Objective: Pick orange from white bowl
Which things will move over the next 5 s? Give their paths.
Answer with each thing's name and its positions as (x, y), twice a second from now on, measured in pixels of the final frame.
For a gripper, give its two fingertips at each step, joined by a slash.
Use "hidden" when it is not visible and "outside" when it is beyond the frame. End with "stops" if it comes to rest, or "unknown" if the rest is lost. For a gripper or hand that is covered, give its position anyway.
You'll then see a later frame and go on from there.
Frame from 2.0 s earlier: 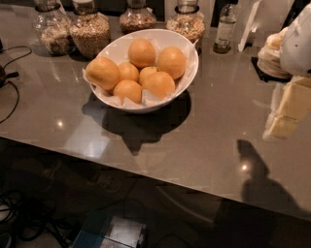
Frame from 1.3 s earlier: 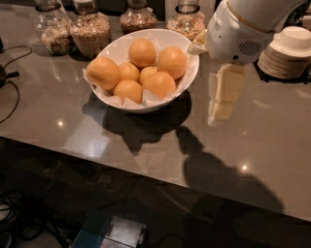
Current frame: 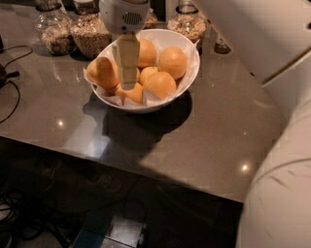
robot gripper: (127, 87)/(120, 33) (129, 86)/(118, 36) (130, 85)/(116, 39) (126, 83)/(110, 41) (115, 80)/(103, 39) (108, 81)/(100, 40) (104, 88)/(97, 48) (106, 93)/(103, 54) (106, 100)/(107, 65) (101, 94)/(103, 67) (100, 90)/(103, 68)

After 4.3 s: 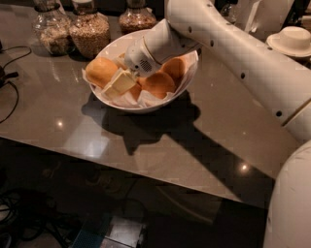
robot gripper: (104, 95)/(105, 66) (99, 91)/(102, 68) (101, 88)/(104, 67) (102, 78)/(104, 63) (103, 68)/(104, 58) (104, 62)/(105, 54) (107, 64)/(110, 53) (107, 70)/(110, 45) (110, 85)/(110, 30) (112, 85)/(110, 31) (112, 87)/(108, 39)

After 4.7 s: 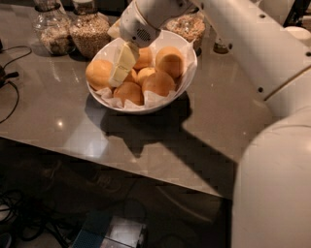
orange: (102, 76) (102, 76) (102, 76) (102, 76) (102, 76) (111, 68) (120, 61) (134, 59) (150, 71) (171, 83) (178, 85)
robot gripper: (111, 84)/(109, 32) (112, 88)/(107, 43) (109, 94)/(105, 53) (105, 97)/(104, 61) (101, 93)/(103, 64) (110, 87)/(113, 57) (118, 81)/(122, 50) (128, 81)/(137, 47) (141, 96)/(154, 57) (158, 110)/(176, 68) (165, 112)/(185, 69)

